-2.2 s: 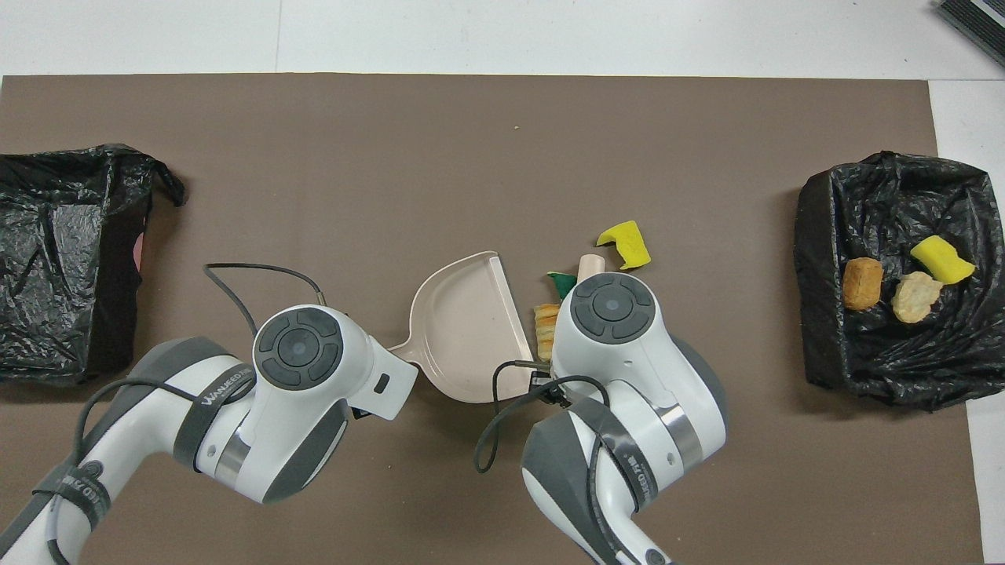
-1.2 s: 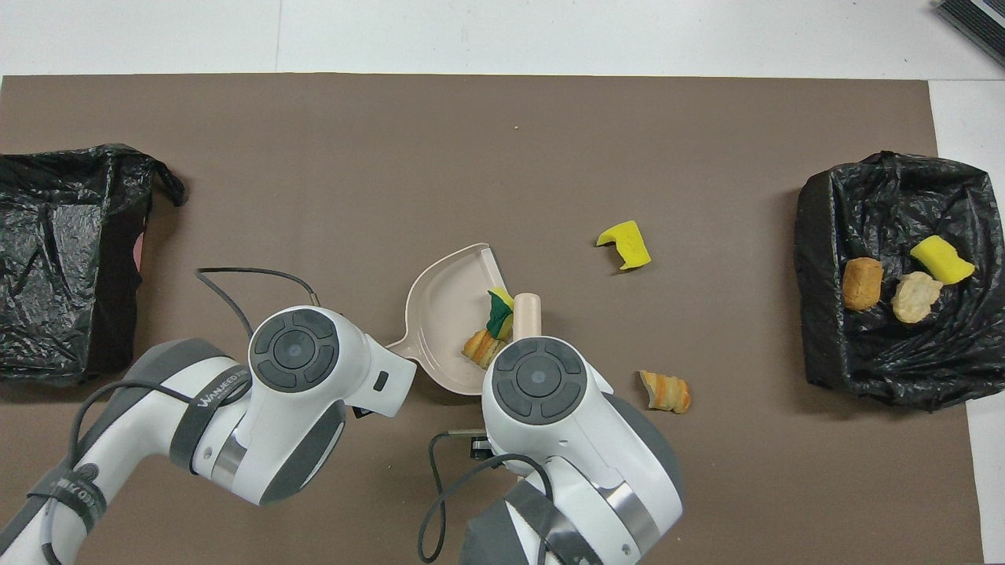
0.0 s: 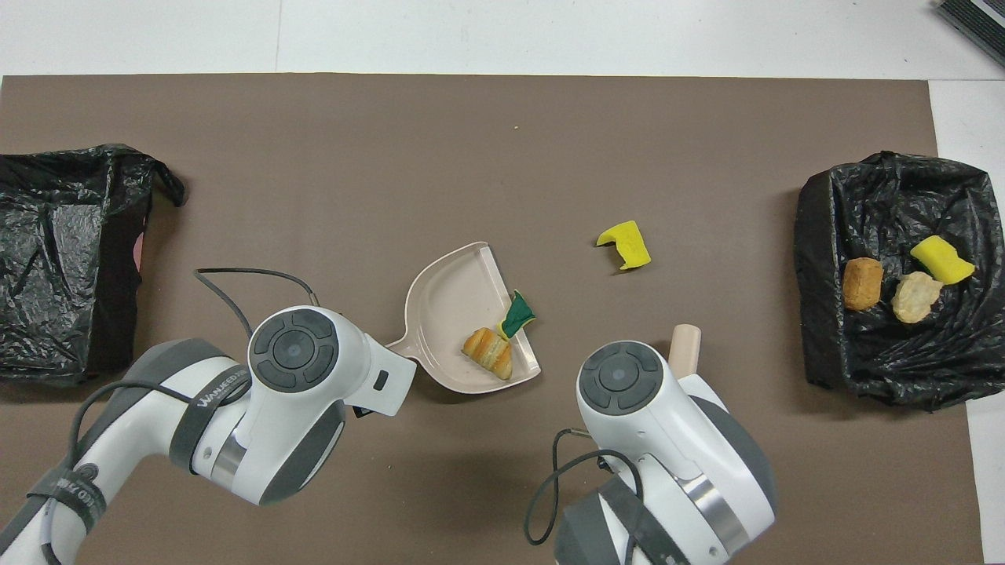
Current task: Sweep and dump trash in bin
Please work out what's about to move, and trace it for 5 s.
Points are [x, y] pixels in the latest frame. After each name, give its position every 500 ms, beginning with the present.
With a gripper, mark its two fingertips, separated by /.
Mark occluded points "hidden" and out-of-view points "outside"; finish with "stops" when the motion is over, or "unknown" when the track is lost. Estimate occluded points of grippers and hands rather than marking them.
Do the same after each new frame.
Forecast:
beige dustpan: [455, 320] [455, 320] [455, 320] [455, 319] [455, 319] [455, 322] [453, 316] [455, 298] [461, 286] stops
beige hand brush: [671, 424] [659, 429] [645, 435] [616, 409] [555, 367] [497, 360] [492, 354] [573, 316] [666, 283] [676, 285] [625, 298]
yellow sponge piece: [627, 245] [627, 245] [627, 245] [627, 245] [627, 245] [627, 245] [627, 245] [627, 245] [627, 245] [625, 244] [582, 253]
green and yellow sponge piece: [515, 315] [515, 314] [515, 313] [516, 312] [495, 314] [452, 315] [435, 309] [430, 292] [430, 281] [433, 285] [435, 287]
striped bread roll: [488, 352] [488, 351] [488, 350] [489, 348] [485, 352] [471, 361] [468, 356] [479, 333] [488, 318] [488, 325] [488, 328]
small croissant: hidden hidden [631, 378] [631, 378] hidden [480, 316] [463, 312] [462, 292] [465, 278] [467, 285] [468, 287]
robot's left gripper: [365, 375]/[358, 356] [365, 374]/[358, 355] [366, 374]/[358, 355] [368, 372]/[360, 353] [372, 378]/[365, 358] [372, 378]/[365, 358] [372, 373]/[362, 354] [385, 350]/[371, 335] [384, 356]/[372, 339] stops
robot's right gripper: [670, 488]/[651, 483] [670, 535]/[652, 526] [630, 499]/[614, 491] [569, 435]/[554, 427] [536, 414]/[520, 408] [477, 429]/[460, 425] [516, 403]/[498, 403] [597, 356]/[579, 359] [713, 329]/[695, 332] [724, 328]/[707, 332] [654, 341]/[638, 345]

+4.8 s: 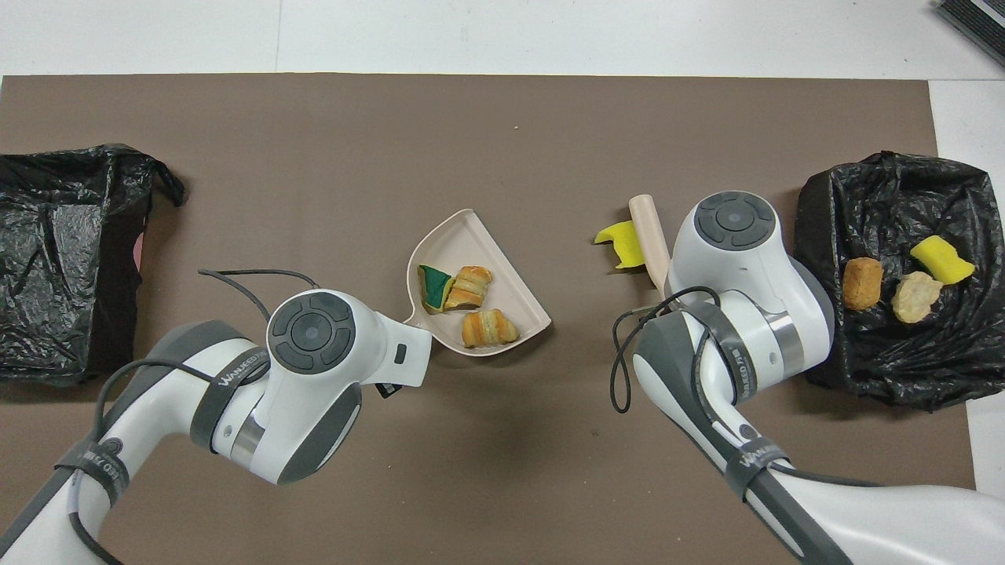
beige dustpan: [463, 293] [463, 293] [463, 293] [450, 285] [403, 249] [213, 209] [116, 245] [20, 283] [13, 311] hidden hidden
beige hand brush: [664, 290] [568, 310] [529, 317] [523, 307] [525, 302] [493, 359] [488, 396] [483, 433] stops
yellow sponge piece: [622, 243] [525, 268] [485, 275] [471, 265] [428, 225] [241, 178] [126, 212] [11, 247] [27, 262] [51, 266] [61, 265]
green and yellow sponge piece: [435, 287] [435, 287] [430, 290] [418, 282] [367, 251] [175, 219] hidden hidden hidden [14, 235] [18, 234]
striped bread roll: [488, 328] [488, 328] [488, 328] [477, 320] [433, 280] [255, 234] [134, 265] [13, 296] [17, 310] [38, 322] [49, 326]
small croissant: [468, 287] [468, 287] [458, 290] [445, 282] [400, 247] [215, 212] hidden hidden [5, 270] [13, 276] [20, 289]
robot's left gripper: [383, 359]/[372, 342] [382, 360]/[371, 343] [381, 359]/[370, 342] [352, 341]/[339, 325] [294, 312]/[278, 298] [129, 309]/[111, 296] outside outside outside outside outside
robot's right gripper: [687, 333]/[671, 337] [591, 358]/[575, 362] [543, 369]/[527, 374] [550, 357]/[534, 361] [550, 363]/[533, 366] [505, 426]/[487, 428] [490, 501]/[472, 503] [490, 499]/[473, 500] [494, 500]/[477, 502] [490, 495]/[473, 497] [494, 491]/[466, 493]

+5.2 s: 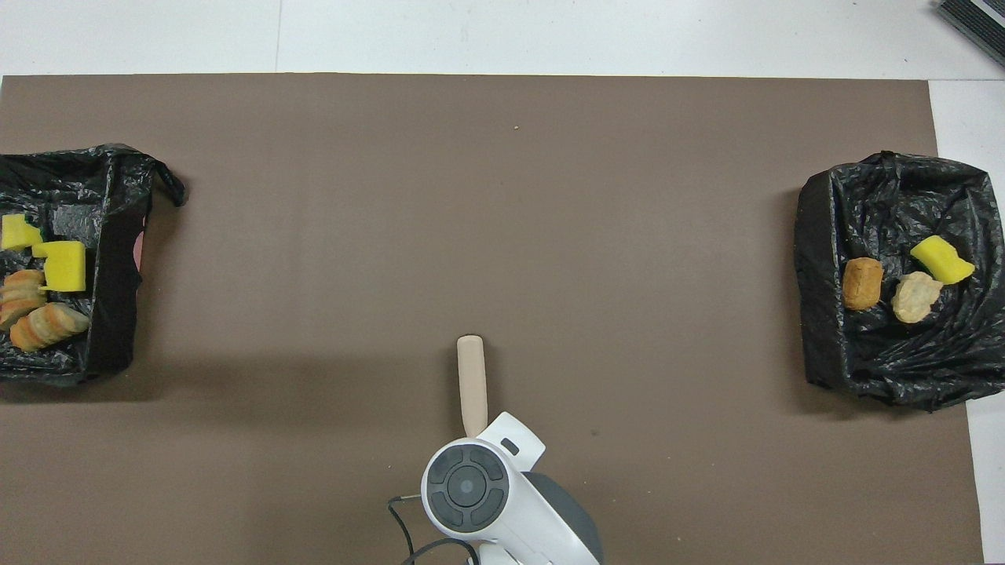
beige dustpan: hidden [97, 138] [306, 156] [430, 188] [458, 203] [476, 216] stops
robot's left gripper: outside outside [288, 254]/[261, 250] [448, 272]/[426, 273] [486, 289]/[465, 289] [488, 294]/[467, 294] [498, 283]/[440, 284] [379, 253]/[313, 252] [251, 259]/[177, 254] [175, 271]/[94, 265] [146, 279]/[59, 273]
robot's right gripper: [500, 472]/[459, 474] [570, 406]/[509, 395] [687, 342]/[617, 323] [759, 295]/[682, 274] [831, 274]/[745, 257] [892, 260]/[805, 236] [906, 261]/[819, 235] [913, 274]/[825, 251] [921, 276]/[831, 258] stops

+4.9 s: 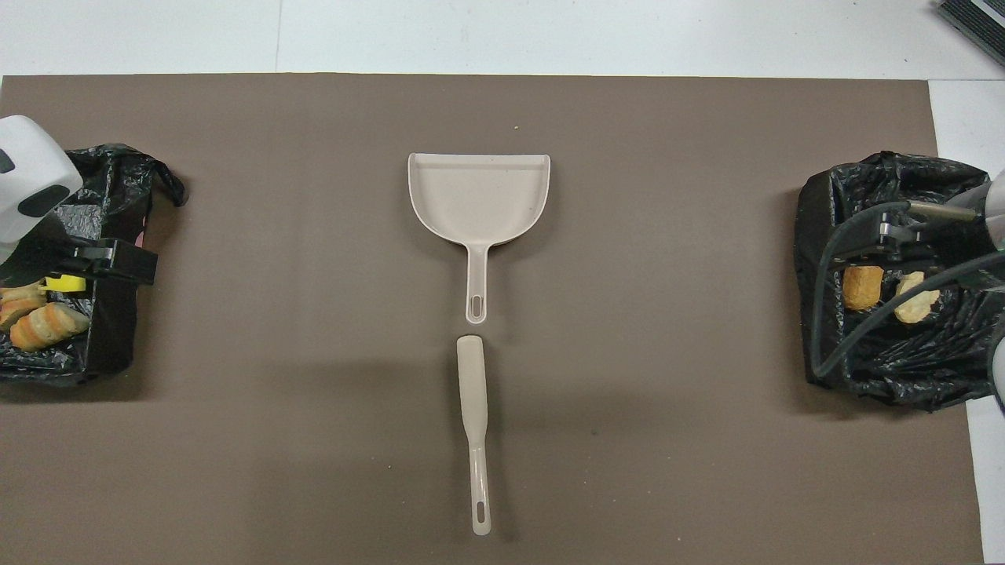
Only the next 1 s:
robot's left gripper: [145, 274]/[59, 269] [137, 289]/[47, 285] [127, 283]/[37, 282]

